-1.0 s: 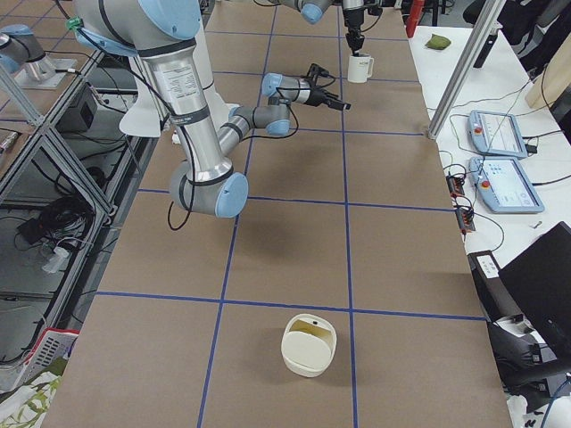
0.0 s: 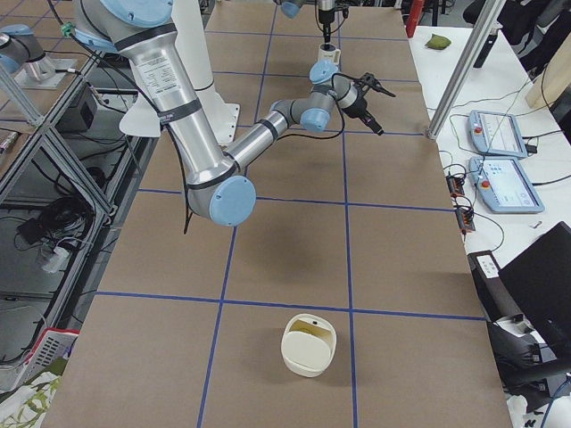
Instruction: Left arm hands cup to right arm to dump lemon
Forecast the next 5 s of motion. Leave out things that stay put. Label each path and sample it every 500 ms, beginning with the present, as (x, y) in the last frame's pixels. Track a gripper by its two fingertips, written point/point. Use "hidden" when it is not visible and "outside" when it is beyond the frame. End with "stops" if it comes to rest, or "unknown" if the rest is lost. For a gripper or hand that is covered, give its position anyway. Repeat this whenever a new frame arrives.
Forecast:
white mug: (328, 57) (322, 56) (317, 54) stops
robot's left gripper: (324, 51)/(324, 52) (315, 48)/(315, 48) (315, 47)/(315, 49) (320, 34)/(319, 42) (326, 4)/(322, 13) outside outside stops
robot's right gripper: (369, 122)/(381, 134) (372, 131)/(383, 147) (376, 139)/(389, 156) (382, 149)/(395, 169) (378, 175)/(392, 197) (355, 218)/(368, 243) (327, 248)/(336, 276) (311, 261)/(317, 290) (307, 266)/(312, 295) stops

